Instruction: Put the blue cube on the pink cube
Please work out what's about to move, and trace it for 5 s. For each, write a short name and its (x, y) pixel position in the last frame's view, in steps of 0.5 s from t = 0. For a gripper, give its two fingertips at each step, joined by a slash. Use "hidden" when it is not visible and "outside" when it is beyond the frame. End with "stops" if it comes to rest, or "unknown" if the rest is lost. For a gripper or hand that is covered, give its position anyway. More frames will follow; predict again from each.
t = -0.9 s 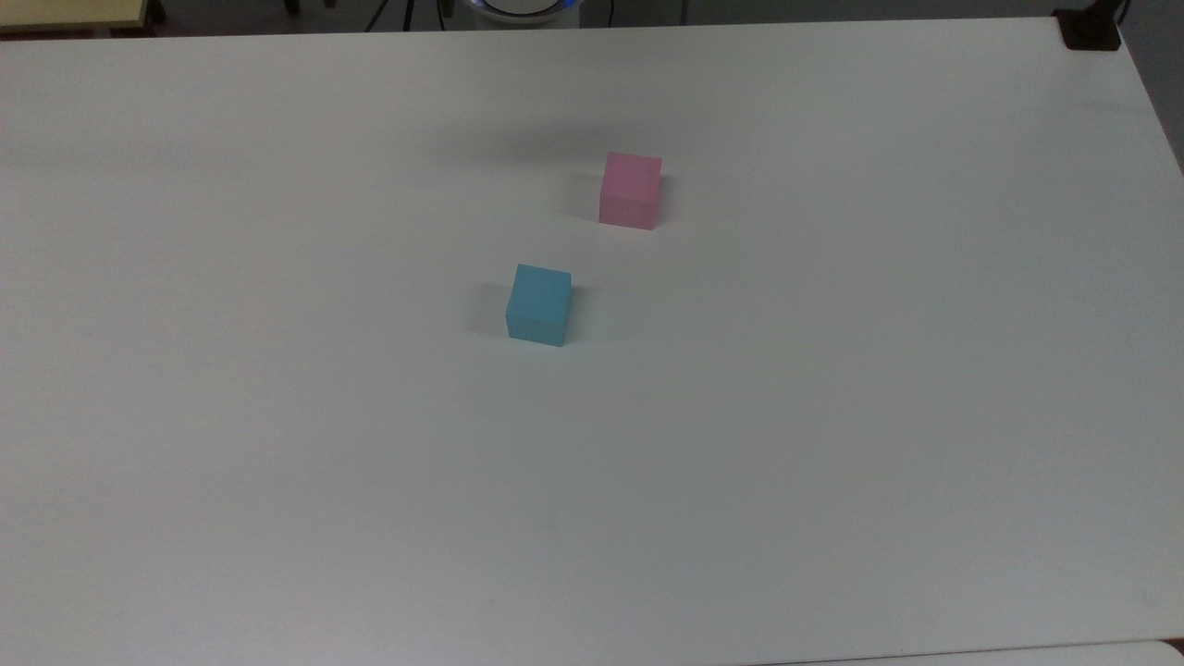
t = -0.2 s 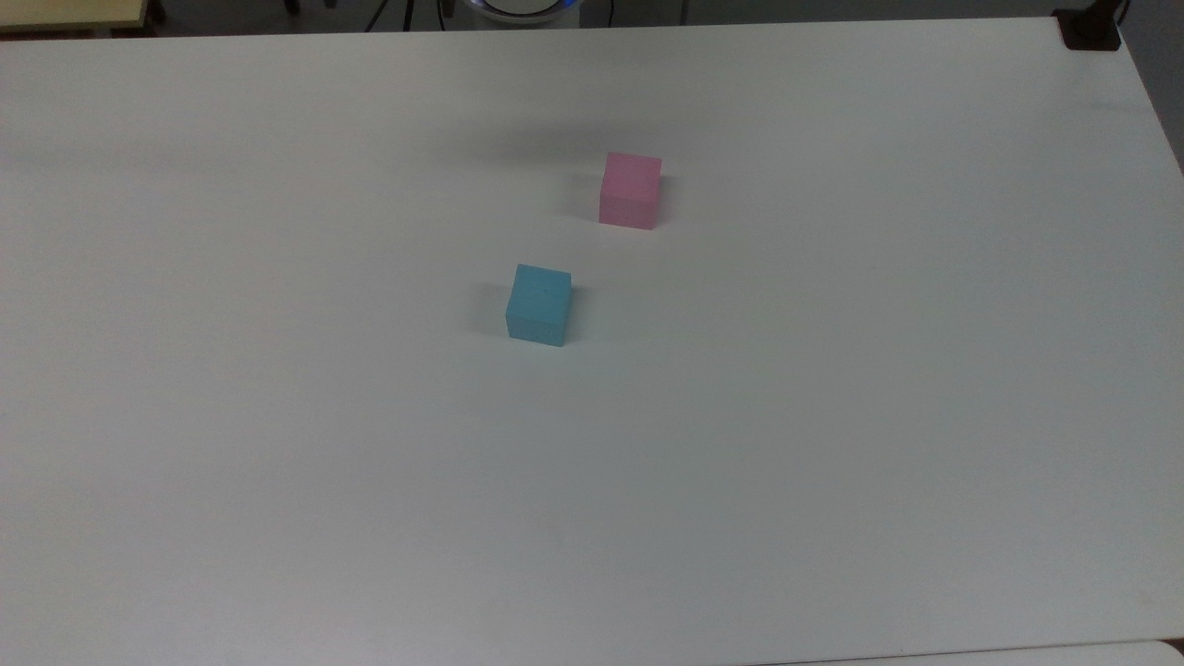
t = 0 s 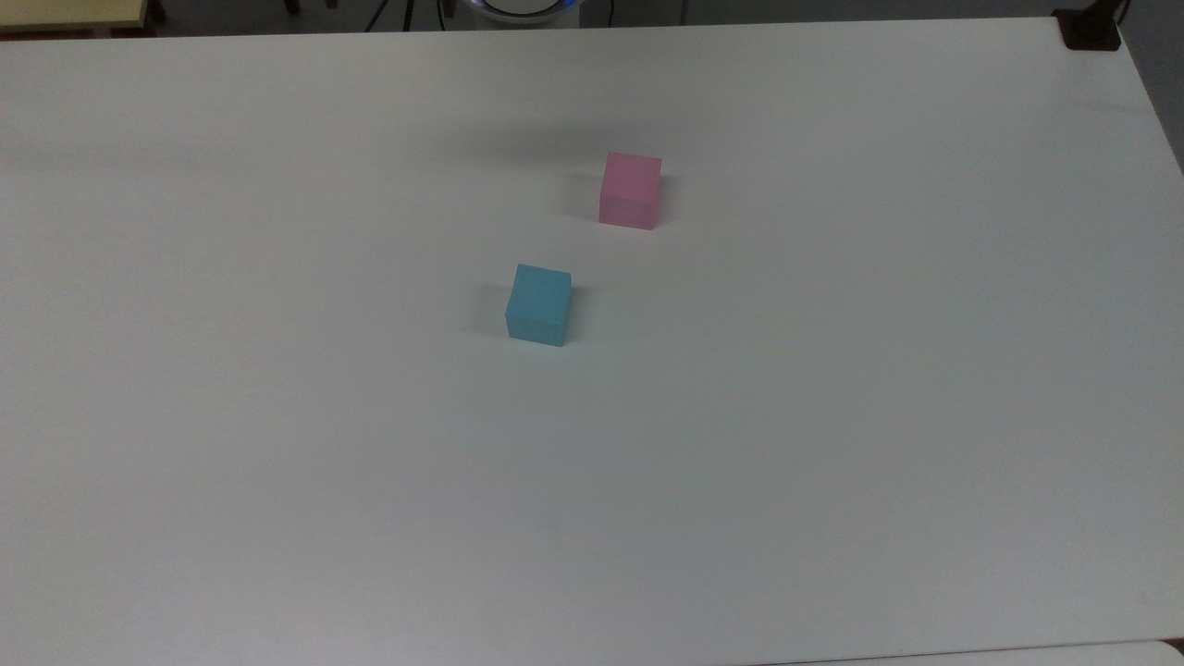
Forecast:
blue cube: (538, 305) (538, 305) (538, 305) (538, 305) (538, 305) (543, 306) (544, 242) (566, 158) (612, 133) (628, 148) (626, 156)
black two-finger gripper: (329, 6)/(448, 15) (335, 32)/(451, 38) (360, 107)/(467, 111) (428, 207)/(524, 216) (474, 274)/(564, 286) (504, 297)/(578, 307) (513, 234)/(576, 242) (537, 150)/(594, 155) (584, 128)/(640, 128) (599, 142)/(658, 145) (595, 140)/(673, 146)

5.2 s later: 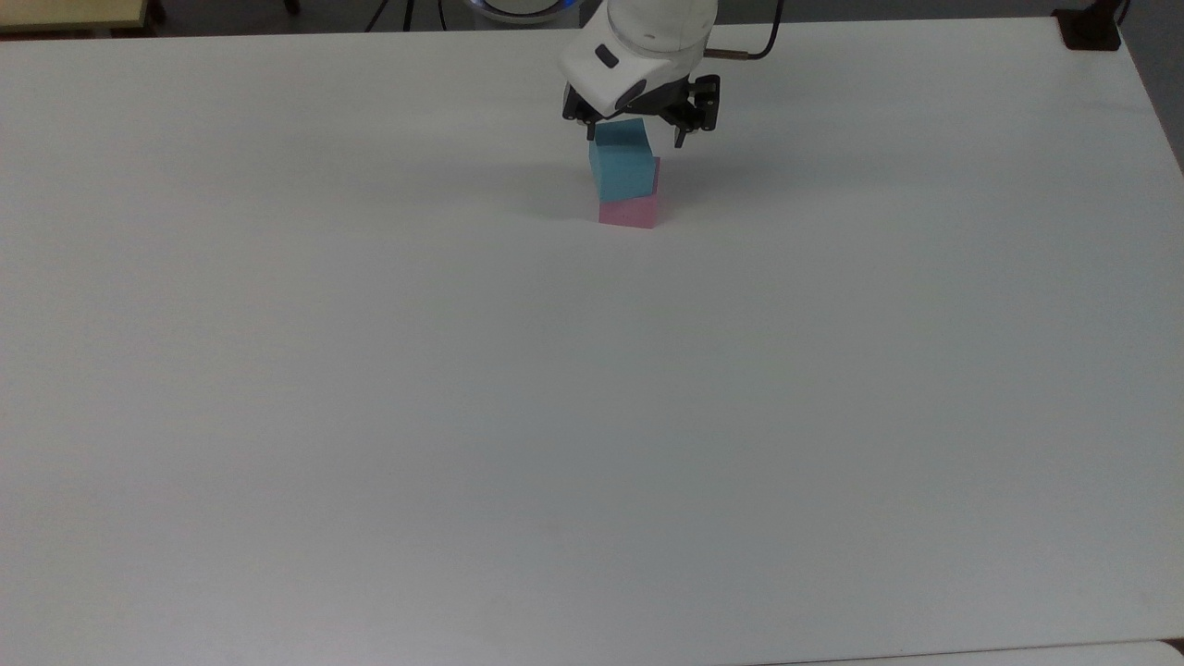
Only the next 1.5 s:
black two-finger gripper: (590, 139)/(677, 146) (512, 52)/(613, 65) (395, 3)/(505, 16) (314, 9)/(429, 24)

